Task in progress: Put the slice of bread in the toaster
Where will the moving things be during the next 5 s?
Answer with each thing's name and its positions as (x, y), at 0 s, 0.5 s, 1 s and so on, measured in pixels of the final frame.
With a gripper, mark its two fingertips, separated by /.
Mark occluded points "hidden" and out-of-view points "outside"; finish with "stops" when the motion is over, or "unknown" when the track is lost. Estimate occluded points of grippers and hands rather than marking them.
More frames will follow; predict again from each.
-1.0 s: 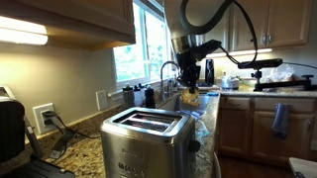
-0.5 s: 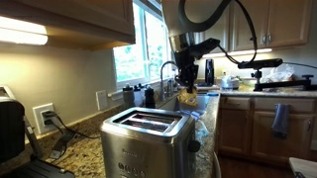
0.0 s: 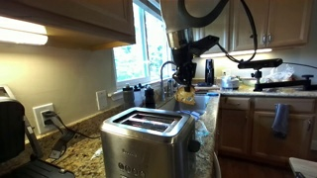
slice of bread: (185, 96) (183, 96) (181, 97) (179, 95) (177, 93) (177, 93) (175, 94) (172, 97) (171, 98) stops
gripper: (189, 89)/(188, 91) (187, 90)/(186, 91) (185, 90)/(184, 92) (183, 90)/(182, 91) (182, 85)/(180, 86) (180, 86)/(179, 87) (179, 87)/(178, 89) (177, 90)/(175, 91) (176, 91)/(175, 93) stops

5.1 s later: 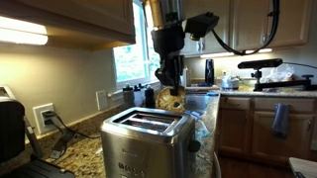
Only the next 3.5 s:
slice of bread: (170, 100) (165, 102) (160, 103) (156, 104) (155, 108) (154, 111) hidden hidden
gripper: (176, 92)/(174, 94) (171, 94)/(170, 96) (164, 96)/(162, 98) (160, 96)/(158, 98) (161, 93)/(156, 98) (164, 88)/(152, 99) stops

